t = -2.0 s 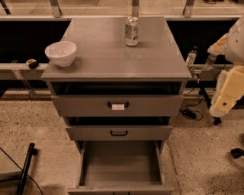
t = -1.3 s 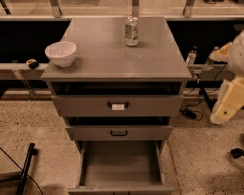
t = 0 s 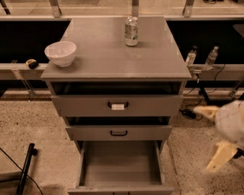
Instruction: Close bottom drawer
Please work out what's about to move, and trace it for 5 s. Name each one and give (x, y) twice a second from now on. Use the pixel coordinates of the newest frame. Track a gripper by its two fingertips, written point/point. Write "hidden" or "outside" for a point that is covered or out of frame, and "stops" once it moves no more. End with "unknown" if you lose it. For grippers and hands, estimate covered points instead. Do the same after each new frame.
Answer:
robot gripper with yellow fingers: (194, 109)/(208, 170) (184, 120)/(197, 179) (173, 130)/(183, 186) (162, 140)/(168, 192) (154, 149)/(157, 193) (145, 157)/(149, 193) (137, 166)/(140, 193) (132, 171)/(135, 193) (133, 172)/(135, 193) (134, 176)/(135, 193) (135, 186)/(135, 193)

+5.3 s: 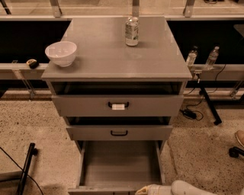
gray bottom drawer with black handle: (120, 168) (120, 168) (120, 168) (120, 168) (120, 166) (120, 162) (120, 155) (120, 150) (120, 144) (120, 140) (120, 139)
robot gripper with yellow fingers: (136, 193)/(136, 193) (136, 193)/(136, 193) (135, 193)/(135, 193) (134, 193)/(134, 193) (133, 192)/(133, 193) (133, 187)/(133, 189) (133, 178)/(133, 180) (133, 170)/(132, 172) (132, 162)/(132, 163) (133, 155)/(132, 157) (134, 154)/(134, 156)

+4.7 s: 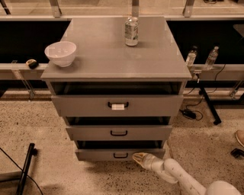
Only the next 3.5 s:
robot gripper with yellow fingers: (133, 155)/(133, 157) (134, 155)/(134, 157) (135, 156)/(135, 158) (135, 156)/(135, 157) (135, 154)/(135, 156) (136, 153)/(136, 154) (137, 151)/(136, 153) (138, 152)/(138, 154)

